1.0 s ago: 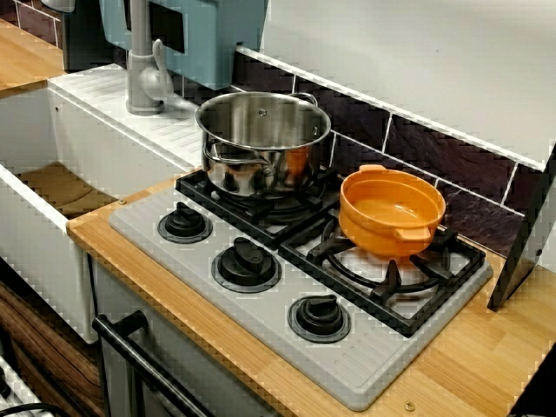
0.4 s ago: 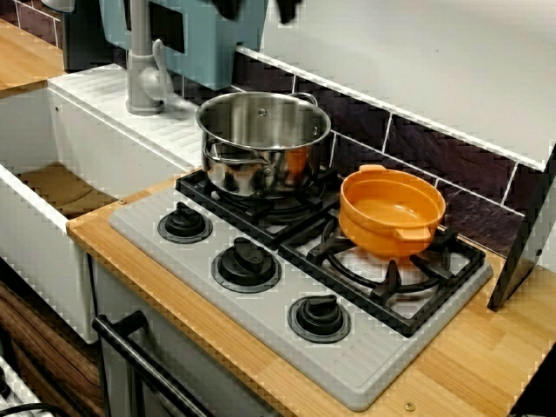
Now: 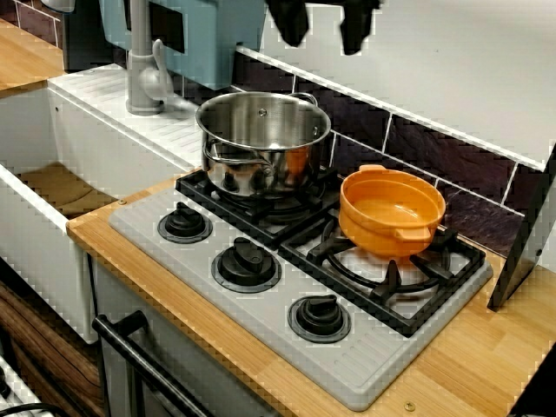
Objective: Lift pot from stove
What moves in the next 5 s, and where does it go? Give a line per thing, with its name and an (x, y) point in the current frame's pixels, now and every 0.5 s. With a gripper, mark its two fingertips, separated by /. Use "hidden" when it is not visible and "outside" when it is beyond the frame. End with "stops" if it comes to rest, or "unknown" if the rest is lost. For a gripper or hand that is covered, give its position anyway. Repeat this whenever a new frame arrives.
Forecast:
orange pot: (392, 212) (392, 212) (392, 212) (392, 212) (392, 212) (390, 211) (382, 209) (374, 206) (369, 176) (384, 110) (393, 54)
black robot gripper: (294, 44)/(351, 53) (333, 76)/(389, 91) (337, 122)/(401, 140) (328, 157)/(399, 174) (315, 172)/(381, 187) (305, 184)/(363, 197) (311, 187)/(351, 195) (317, 190)/(339, 194) (312, 162)/(332, 162) (320, 99)/(341, 98) (324, 49)/(344, 43)

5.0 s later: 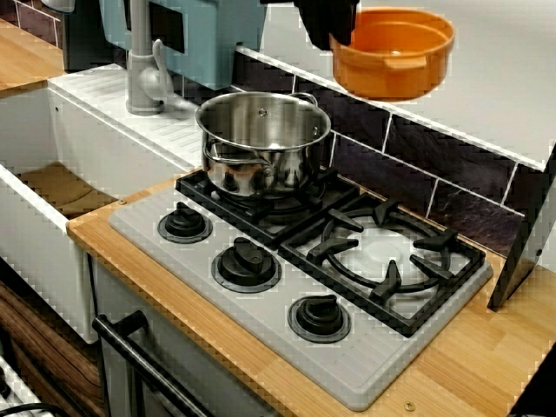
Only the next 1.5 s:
orange pot: (393, 54) (396, 15) (402, 3) (395, 0)
black robot gripper: (324, 49)/(344, 43) (324, 10)/(345, 3) outside outside

